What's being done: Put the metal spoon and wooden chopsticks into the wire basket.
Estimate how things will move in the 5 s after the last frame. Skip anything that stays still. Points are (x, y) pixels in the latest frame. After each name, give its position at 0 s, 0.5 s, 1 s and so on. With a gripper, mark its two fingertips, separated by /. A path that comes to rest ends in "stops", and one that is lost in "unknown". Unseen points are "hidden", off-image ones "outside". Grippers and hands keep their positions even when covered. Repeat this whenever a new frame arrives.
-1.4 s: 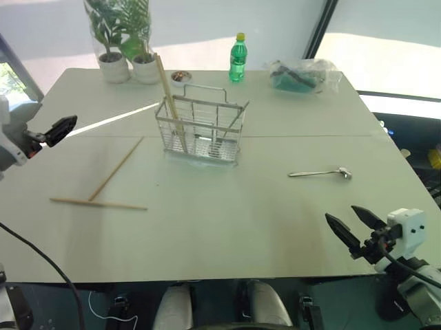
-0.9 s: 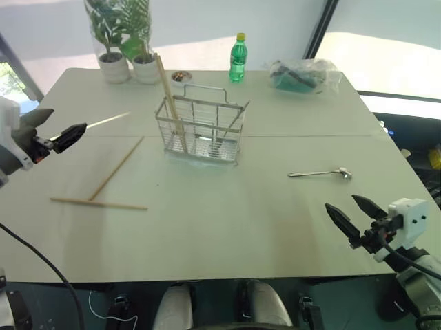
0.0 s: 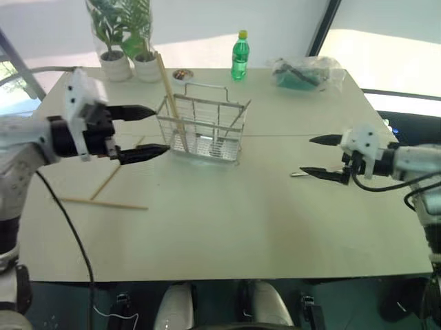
metal spoon: (321, 173) (321, 173) (321, 173) (318, 167) (302, 136) (256, 63) (217, 70) (211, 105) (222, 122) (227, 124) (231, 124)
left gripper: (157, 113)/(170, 147) (178, 119)/(187, 155) (200, 124)/(203, 162) (208, 119)/(210, 158) (179, 90)/(191, 128) (160, 74)/(179, 108) (153, 76)/(172, 110) (152, 77)/(170, 112) (138, 83)/(158, 116) (92, 103)/(119, 123) (100, 123)/(123, 137)
right gripper: (309, 140)/(299, 168) (317, 151)/(312, 171) (326, 161)/(326, 174) (328, 163)/(329, 168) (308, 137)/(308, 141) (257, 64)/(256, 68) (219, 83)/(218, 87) (218, 101)/(213, 108) (249, 53)/(240, 64) (260, 127)/(257, 142) (264, 157)/(260, 173)

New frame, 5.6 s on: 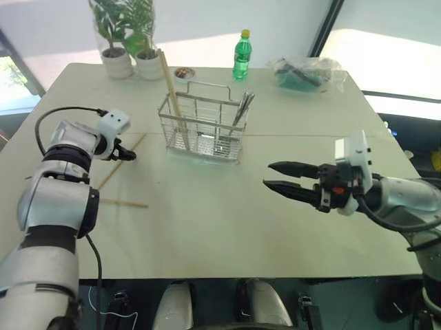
wooden chopstick: (116, 169) (109, 163) (86, 98) (111, 58) (152, 54) (180, 79) (183, 101) (189, 108) stops
left gripper: (121, 143)/(136, 157) (114, 147)/(120, 152) (83, 82)/(88, 86) (108, 45)/(111, 48) (150, 41)/(154, 44) (174, 62)/(181, 66) (150, 48)/(177, 57) (114, 48)/(136, 64) (141, 167)/(131, 199) (147, 198)/(133, 226) (141, 197)/(132, 215)
right gripper: (268, 166)/(263, 181) (270, 171)/(265, 187) (273, 169)/(268, 185) (276, 161)/(267, 181) (280, 152)/(265, 179) (281, 145)/(264, 176) (281, 142)/(264, 173) (280, 145)/(263, 174) (279, 151)/(262, 179) (288, 147)/(268, 174) (277, 183)/(267, 219)

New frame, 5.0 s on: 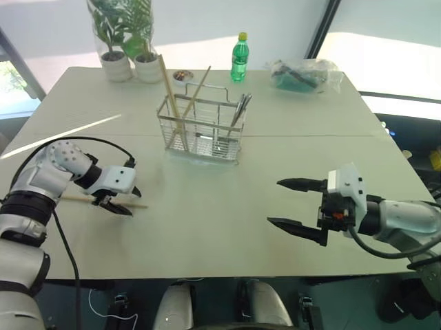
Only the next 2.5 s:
wooden chopstick: (99, 204) (93, 200) (90, 113) (131, 39) (167, 49) (169, 90)
left gripper: (141, 197)/(132, 215) (132, 196)/(132, 203) (101, 79)/(103, 82) (126, 10)/(129, 11) (157, 0)/(161, 0) (163, 40)/(186, 46)
right gripper: (277, 183)/(267, 219) (276, 179)/(266, 215) (276, 175)/(266, 209) (271, 170)/(260, 203) (272, 171)/(258, 203) (277, 151)/(260, 182)

